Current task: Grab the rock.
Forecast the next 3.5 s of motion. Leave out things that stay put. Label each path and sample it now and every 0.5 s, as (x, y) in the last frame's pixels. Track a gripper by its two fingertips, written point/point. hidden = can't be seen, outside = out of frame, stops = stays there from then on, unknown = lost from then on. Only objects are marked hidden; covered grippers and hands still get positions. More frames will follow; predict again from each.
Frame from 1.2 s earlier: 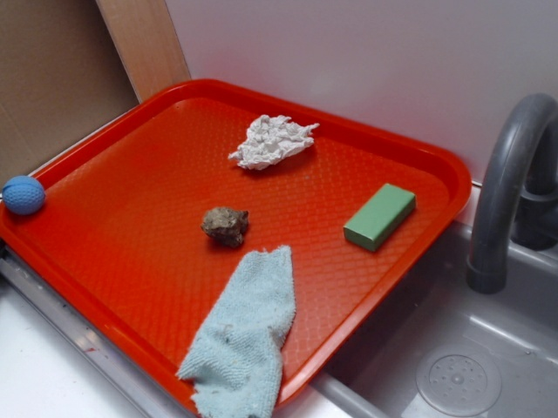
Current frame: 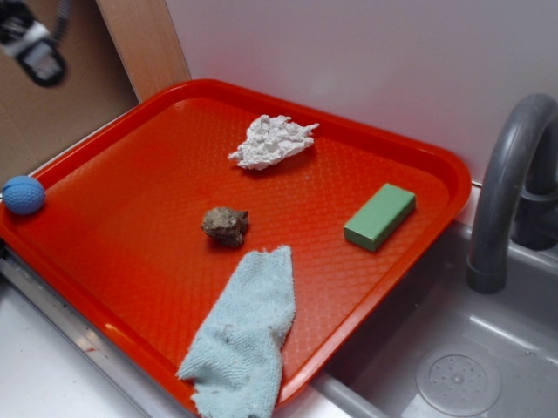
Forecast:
brown rock: (225, 226) (225, 226) (225, 226) (225, 226) (225, 226) (218, 225) (175, 173) (135, 121)
robot's right gripper: (33, 47)/(55, 73) (143, 102)/(154, 137) (200, 145)/(204, 189) (219, 188)/(225, 235) (233, 210)/(238, 259) (229, 219)/(234, 253) (200, 185)/(211, 213) (111, 100)/(131, 116)

